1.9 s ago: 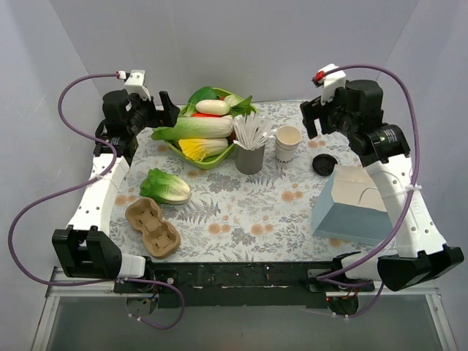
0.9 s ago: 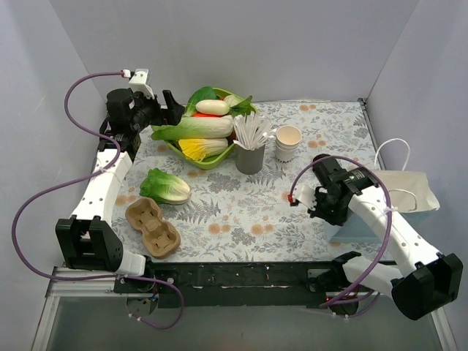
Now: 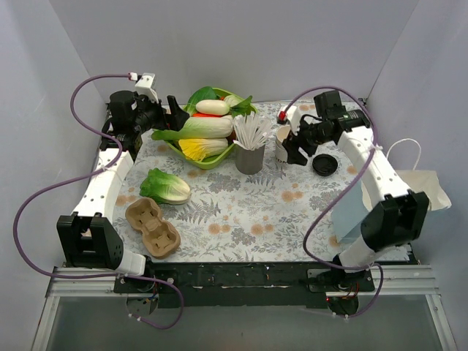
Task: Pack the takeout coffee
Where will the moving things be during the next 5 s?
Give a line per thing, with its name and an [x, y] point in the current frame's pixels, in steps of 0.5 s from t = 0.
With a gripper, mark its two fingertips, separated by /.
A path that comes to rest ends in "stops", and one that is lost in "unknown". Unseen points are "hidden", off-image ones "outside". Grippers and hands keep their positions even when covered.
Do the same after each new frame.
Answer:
single white paper cup: [287, 141] [287, 141] [287, 141] [287, 141] [289, 137] [293, 132] [296, 125] [293, 133] [295, 131] [294, 133] [291, 130]
stack of white paper cups: [287, 147] [287, 147] [287, 147] [287, 147] [288, 142] [291, 136] [295, 128] [292, 138] [294, 136] [293, 139] [290, 134]
robot's left gripper: [166, 110]/[189, 114] [167, 114]/[189, 117] [166, 114]/[189, 118] [166, 114]/[189, 118] [166, 115]/[189, 120] [167, 117]/[189, 120] [168, 116]/[190, 120] [170, 118]/[191, 121] stops
robot's right gripper: [288, 161]/[295, 145] [282, 146]/[286, 135] [284, 148]/[286, 143] [285, 145]/[286, 144] [286, 139]/[286, 139] [290, 132]/[290, 132] [292, 122]/[292, 122] [289, 128]/[289, 128] stops

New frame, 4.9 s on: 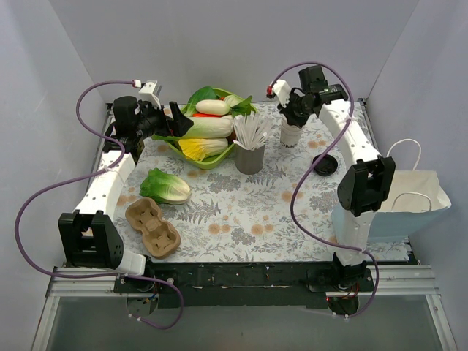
single white paper cup: [292, 129] [289, 137] [295, 125] [283, 142] [292, 143] [291, 145] [291, 142] [292, 143] [297, 140] [303, 149] [303, 154]
stack of white paper cups: [290, 133] [287, 143] [294, 130] [280, 149] [290, 149] [289, 150] [290, 147] [290, 149] [294, 146] [300, 155] [300, 160]
robot's left gripper: [172, 119]/[193, 122] [173, 119]/[193, 122] [175, 121]/[195, 123] [179, 122]/[198, 126] [194, 126]/[211, 135] [198, 131]/[215, 143] [199, 135]/[215, 147] [226, 149]/[237, 170] [272, 164]/[271, 193] [295, 165]/[293, 191] [301, 160]/[301, 185]
robot's right gripper: [289, 124]/[289, 124] [288, 127]/[288, 127] [293, 121]/[293, 121] [284, 131]/[284, 131] [292, 135]/[292, 135] [289, 139]/[291, 135] [288, 143]/[289, 143] [291, 140]/[291, 140] [293, 130]/[293, 130] [298, 146]/[298, 146] [295, 152]/[295, 152]

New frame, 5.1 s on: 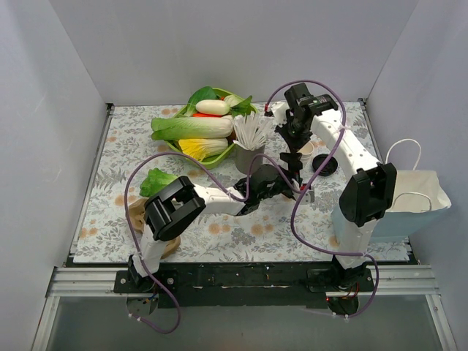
single white paper cup: [302, 155] [301, 154] [302, 153] [302, 153] [303, 153] [302, 151] [300, 151] [299, 150] [297, 142] [300, 139] [302, 136]
stack of white paper cups: [300, 161] [299, 160] [300, 160] [300, 160] [301, 159] [300, 157] [298, 157] [296, 157] [292, 156] [293, 150] [294, 148]
robot's left gripper: [301, 155]/[303, 179] [301, 151]/[304, 175] [297, 158]/[299, 182] [297, 157]/[299, 181] [298, 154]/[301, 178] [296, 153]/[300, 176] [295, 153]/[300, 176] [292, 157]/[297, 180] [291, 156]/[298, 179] [294, 160]/[301, 185] [300, 153]/[308, 183]
robot's right gripper: [293, 152]/[293, 152] [293, 150]/[293, 150] [294, 150]/[294, 150] [294, 150]/[294, 150] [294, 151]/[294, 151] [293, 148]/[293, 148] [292, 148]/[292, 148] [292, 149]/[292, 149] [293, 136]/[293, 136] [298, 133]/[298, 133] [301, 124]/[301, 124]

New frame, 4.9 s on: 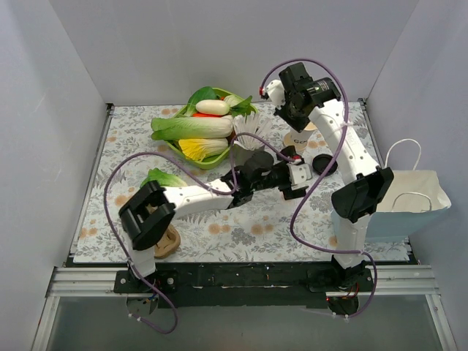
single white paper cup: [302, 136] hidden [233, 186] [224, 187] [219, 188] [216, 189] [216, 189] [225, 186] [255, 213] stops
robot's left gripper: [302, 158]/[309, 187] [194, 107]/[221, 123] [149, 126]/[173, 120] [151, 116]/[176, 115] [155, 125]/[180, 126] [147, 128]/[173, 127] [146, 132]/[172, 130] [148, 133]/[174, 131] [153, 135]/[178, 134] [157, 137]/[180, 136] [158, 133]/[182, 132]
robot's right gripper: [300, 127]/[300, 127] [286, 123]/[286, 123] [252, 193]/[252, 193] [252, 169]/[252, 169] [249, 193]/[250, 169] [224, 199]/[226, 180] [225, 184]/[225, 182] [232, 174]/[232, 174] [261, 203]/[261, 203] [258, 205]/[256, 197] [287, 156]/[293, 146]

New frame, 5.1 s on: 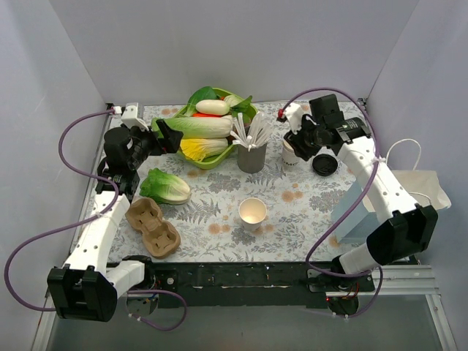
black cup lid: [325, 165] [325, 165] [326, 164] [326, 162] [326, 163] [327, 164] [331, 166] [332, 168] stops
robot's left gripper: [159, 133]/[182, 132] [162, 131]/[185, 131] [163, 131]/[186, 131] [163, 131]/[186, 131] [164, 131]/[187, 131] [165, 131]/[187, 131] [165, 131]/[188, 131] [167, 132]/[189, 132] stops
robot's right gripper: [295, 154]/[302, 145] [323, 174]/[328, 171] [322, 175]/[327, 171] [321, 173]/[326, 169] [321, 173]/[325, 169] [323, 170]/[325, 169] [325, 168]/[325, 168] [329, 163]/[329, 163] [326, 167]/[326, 167] [330, 168]/[330, 168] [323, 166]/[325, 164]

